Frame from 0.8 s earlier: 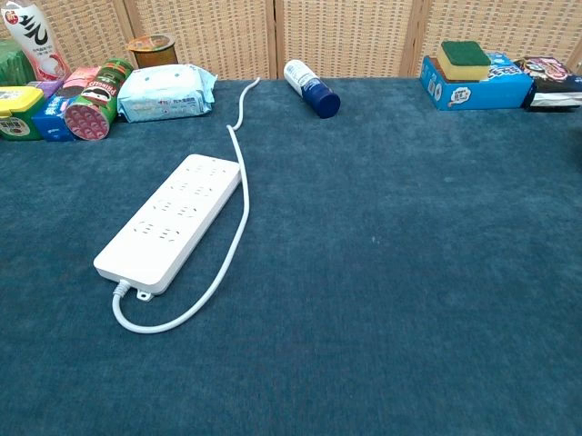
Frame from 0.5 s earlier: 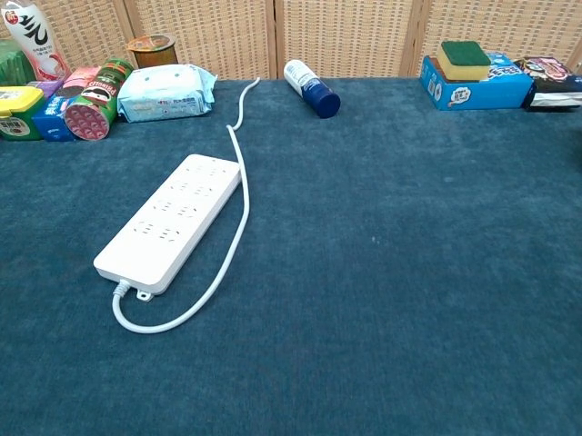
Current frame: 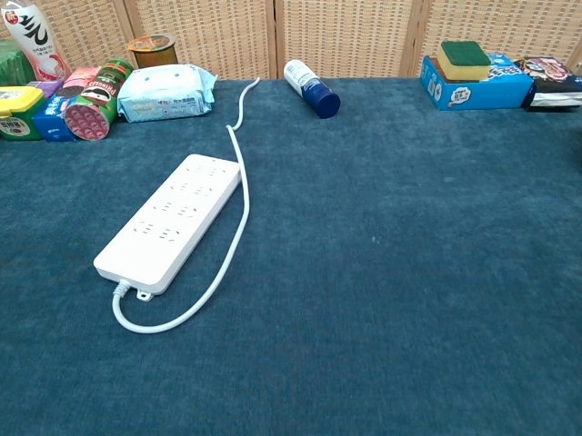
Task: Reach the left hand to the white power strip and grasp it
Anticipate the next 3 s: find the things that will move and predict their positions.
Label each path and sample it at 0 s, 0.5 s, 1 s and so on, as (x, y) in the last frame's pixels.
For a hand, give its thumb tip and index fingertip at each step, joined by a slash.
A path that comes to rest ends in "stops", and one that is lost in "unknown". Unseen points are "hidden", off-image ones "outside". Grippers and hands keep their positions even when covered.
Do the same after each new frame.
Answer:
left robot hand: outside outside (85, 258)/(117, 231) (97, 263)/(126, 237) (110, 271)/(136, 246) stops

